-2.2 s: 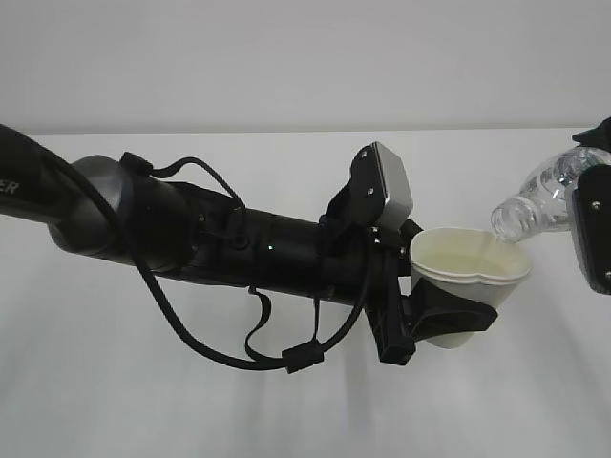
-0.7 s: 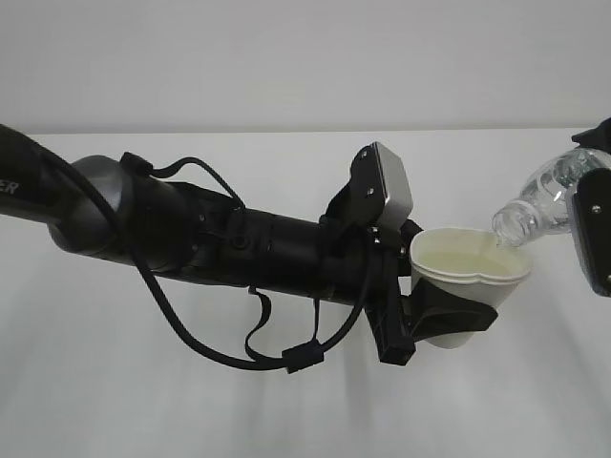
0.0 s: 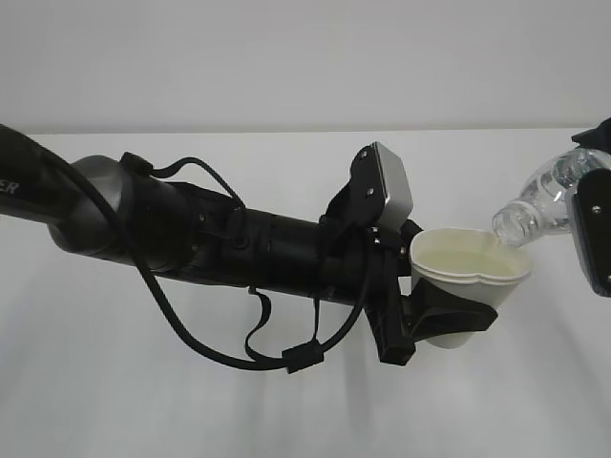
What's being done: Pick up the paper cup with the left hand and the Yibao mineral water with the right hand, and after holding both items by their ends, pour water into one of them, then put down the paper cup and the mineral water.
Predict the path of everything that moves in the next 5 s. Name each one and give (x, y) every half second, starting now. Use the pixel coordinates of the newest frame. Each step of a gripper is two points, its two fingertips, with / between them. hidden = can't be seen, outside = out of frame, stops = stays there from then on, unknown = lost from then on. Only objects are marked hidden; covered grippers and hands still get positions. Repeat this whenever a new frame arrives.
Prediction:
white paper cup: (467, 281) (467, 281) (467, 281) (467, 281) (467, 278) (460, 270) (446, 259) (422, 241) (404, 228) (387, 217) (369, 205)
clear water bottle with green label: (569, 193) (569, 193) (569, 192) (567, 185) (566, 178) (564, 173) (565, 168) (565, 163) (564, 159) (565, 152) (567, 145)
robot's left gripper: (474, 275)/(490, 315) (474, 275)/(490, 315) (474, 276)/(490, 315) (474, 275)/(490, 314) (473, 271)/(490, 309) (465, 262)/(482, 298) (463, 260)/(481, 296) (426, 230)/(442, 260) (412, 218)/(428, 246) (410, 216)/(425, 245) (381, 197)/(395, 223)
robot's right gripper: (593, 190)/(580, 141) (593, 190)/(580, 141) (593, 191)/(581, 140) (590, 191)/(583, 140) (586, 192)/(586, 139) (580, 194)/(585, 140) (574, 195)/(585, 142) (567, 197)/(583, 144) (554, 200)/(575, 150) (549, 199)/(577, 152) (543, 196)/(580, 157)

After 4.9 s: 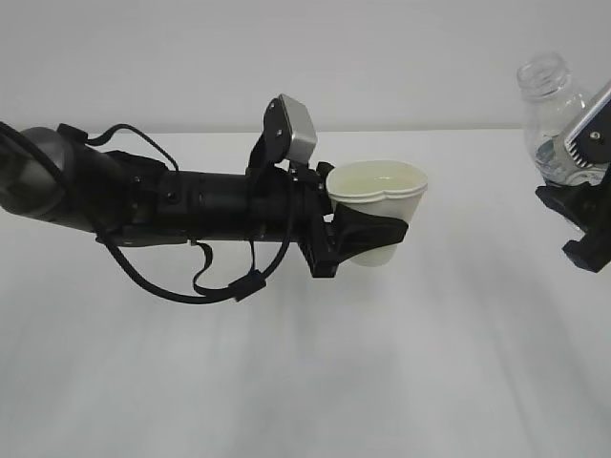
white paper cup: (375, 209) (348, 194) (312, 176) (264, 158) (220, 151) (184, 146) (171, 157) (174, 180) (176, 197) stops
robot's left gripper: (390, 204)/(405, 230) (363, 187)/(376, 211) (326, 170)/(339, 191) (276, 151)/(290, 169) (236, 145)/(250, 162) (188, 140)/(202, 155) (183, 153)/(198, 168) (184, 173)/(199, 189) (186, 192)/(200, 208) (184, 190)/(199, 205) (181, 186)/(196, 199)

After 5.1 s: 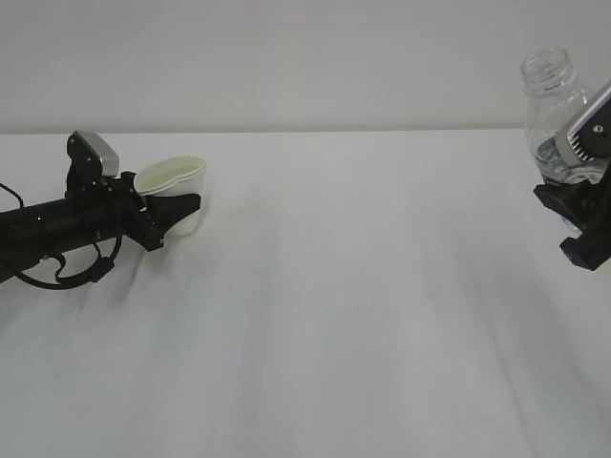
robot's left gripper: (181, 186)/(196, 199) (182, 192)/(196, 205) (181, 194)/(195, 208) (177, 189)/(199, 209) (175, 190)/(200, 213) (166, 195)/(189, 219) (168, 206)/(187, 231) (133, 202)/(152, 225) (118, 200)/(134, 224) (95, 142)/(113, 166) (82, 106)/(100, 126)

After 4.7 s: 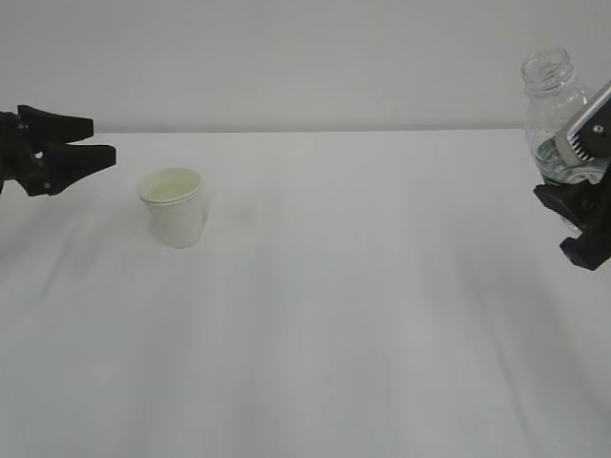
clear water bottle with green label: (568, 142) (568, 141) (571, 136) (572, 134) (574, 133) (576, 125) (578, 116) stops
robot's left gripper: (91, 131)/(109, 153) (75, 84)/(94, 105) (49, 17)/(70, 39) (44, 8)/(60, 26) outside (34, 10)/(51, 16) (36, 35)/(51, 35) (43, 78)/(54, 77) outside/(3, 137) (34, 174)/(47, 171) (16, 218)/(30, 214)
robot's right gripper: (543, 195)/(580, 157) (542, 195)/(580, 157) (541, 193)/(581, 160) (540, 192)/(582, 160) (540, 192)/(582, 161) (541, 189)/(583, 157) (544, 176)/(587, 145) stops

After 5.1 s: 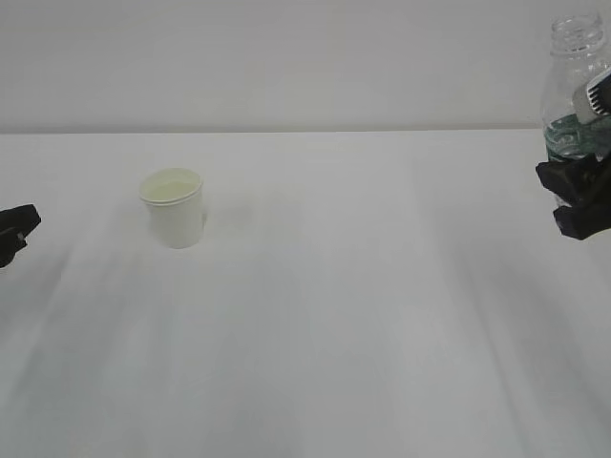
clear water bottle with green label: (579, 114) (578, 113) (576, 115) (568, 113) (557, 107) (544, 118) (556, 131) (560, 138) (551, 160) (542, 177) (530, 182)
robot's left gripper: (18, 216)/(31, 212) (19, 189)/(32, 188) (18, 179)/(43, 179) (30, 185)/(55, 187) (30, 185)/(55, 186) stops
robot's right gripper: (544, 176)/(587, 145) (540, 176)/(585, 148) (538, 176)/(583, 149) (524, 179)/(565, 150) (505, 155)/(550, 132) (491, 157)/(536, 141) (506, 167)/(551, 159) (513, 169)/(558, 164) (505, 193)/(549, 189) (501, 204)/(544, 201) (485, 215)/(526, 210)

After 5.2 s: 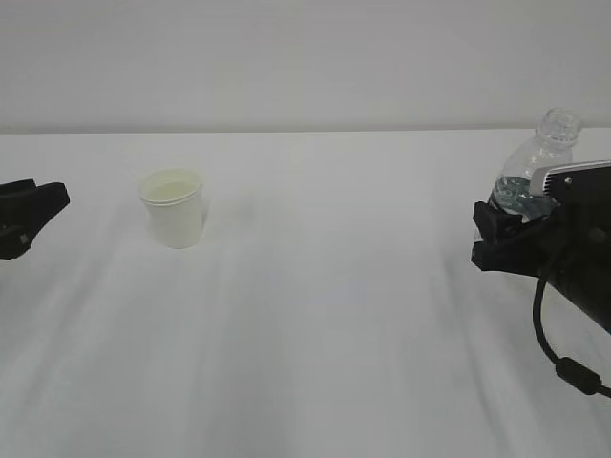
clear water bottle with green label: (524, 184) (516, 189) (498, 193) (489, 215) (482, 223) (476, 229) stops
robot's left gripper: (36, 188)/(60, 190) (50, 196)/(73, 201) (50, 196)/(73, 201) (50, 196)/(73, 201) (50, 196)/(73, 201) (50, 196)/(73, 201) (49, 196)/(75, 202) (43, 187)/(69, 190) outside/(23, 119) outside outside
robot's right gripper: (481, 215)/(522, 209) (474, 216)/(514, 210) (459, 219)/(496, 213) (453, 239)/(489, 233) (446, 247)/(482, 241) (437, 248)/(483, 239) (466, 301)/(516, 294) (486, 269)/(539, 262) (503, 228)/(559, 223) (500, 172)/(558, 167) (508, 97)/(569, 86)

